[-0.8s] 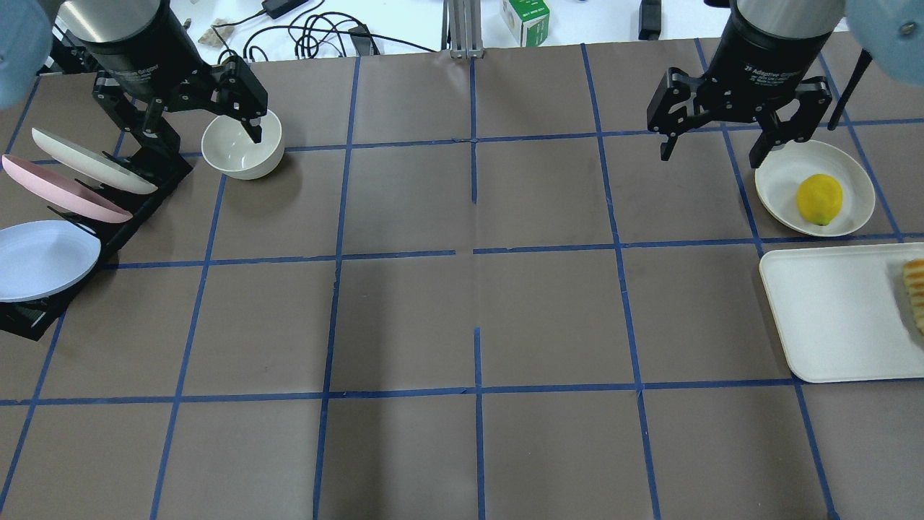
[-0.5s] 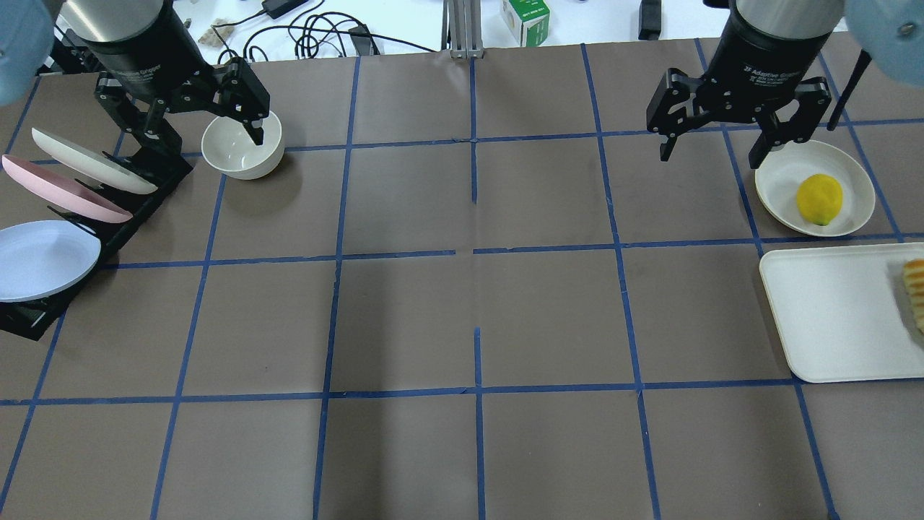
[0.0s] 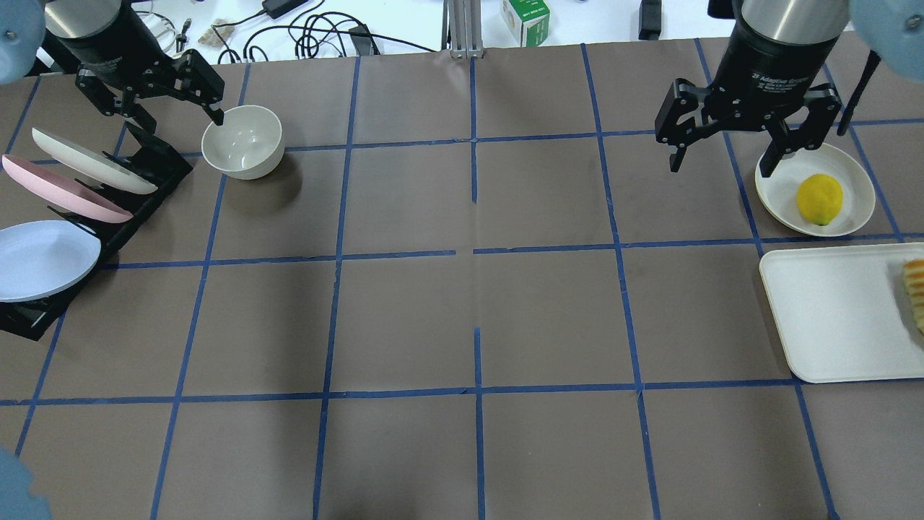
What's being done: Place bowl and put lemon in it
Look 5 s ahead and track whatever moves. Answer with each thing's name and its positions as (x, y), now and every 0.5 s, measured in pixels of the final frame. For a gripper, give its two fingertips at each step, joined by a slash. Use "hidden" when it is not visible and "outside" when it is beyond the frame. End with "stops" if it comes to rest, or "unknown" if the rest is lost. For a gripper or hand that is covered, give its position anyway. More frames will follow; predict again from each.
white bowl: (243, 142) (243, 142) (243, 142) (243, 142) (243, 143) (247, 149) (248, 150) (264, 153) (361, 171) (462, 211) (479, 225)
yellow lemon: (819, 199) (819, 199) (819, 199) (819, 199) (819, 199) (819, 199) (824, 198) (830, 193) (821, 175) (748, 163) (653, 167)
robot's left gripper: (158, 129)/(220, 121) (172, 139)/(220, 133) (186, 148)/(231, 146) (200, 157)/(240, 156) (214, 163)/(222, 163) (213, 156)/(213, 156) (211, 154)/(211, 154) (223, 157)/(223, 157) (322, 182)/(322, 182) (419, 224)/(419, 224) (441, 241)/(441, 241)
robot's right gripper: (677, 168)/(760, 172) (742, 158)/(822, 165) (816, 150)/(887, 148) (823, 163)/(882, 160) (809, 180)/(863, 177) (797, 195)/(849, 192) (801, 200)/(837, 198) (816, 193)/(850, 191) (805, 173)/(843, 172) (727, 162)/(767, 161) (632, 167)/(672, 167)

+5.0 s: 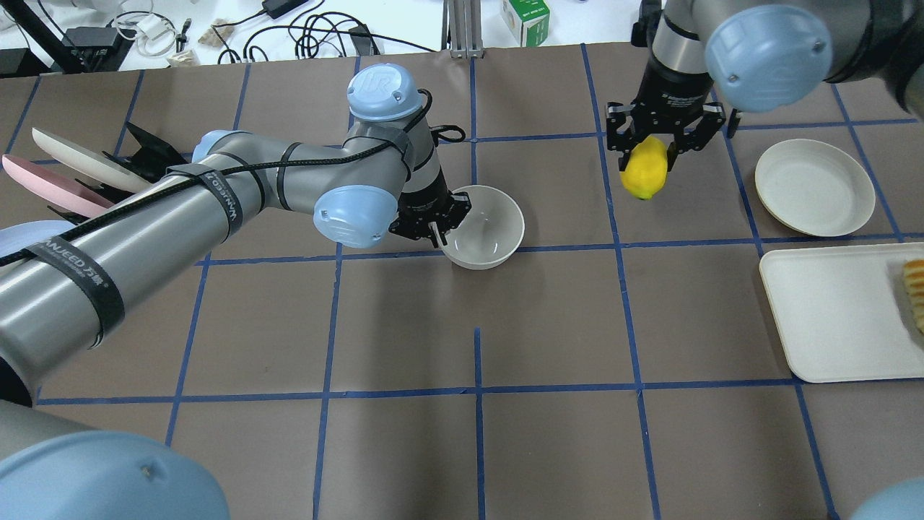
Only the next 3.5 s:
yellow lemon: (644, 168) (578, 173) (511, 196) (477, 230) stops
robot's left gripper: (440, 241)/(440, 241) (391, 220)/(427, 210) (284, 199)/(341, 192) (217, 186)/(286, 183) (215, 173)/(287, 172) (209, 172)/(283, 171) (198, 174)/(273, 176) (199, 177)/(274, 177)
robot's right gripper: (625, 168)/(665, 169) (567, 173)/(605, 175) (486, 188)/(521, 190) (461, 233)/(494, 233) (460, 241)/(494, 242) (454, 214)/(507, 216) (516, 177)/(576, 185) (618, 167)/(692, 176)

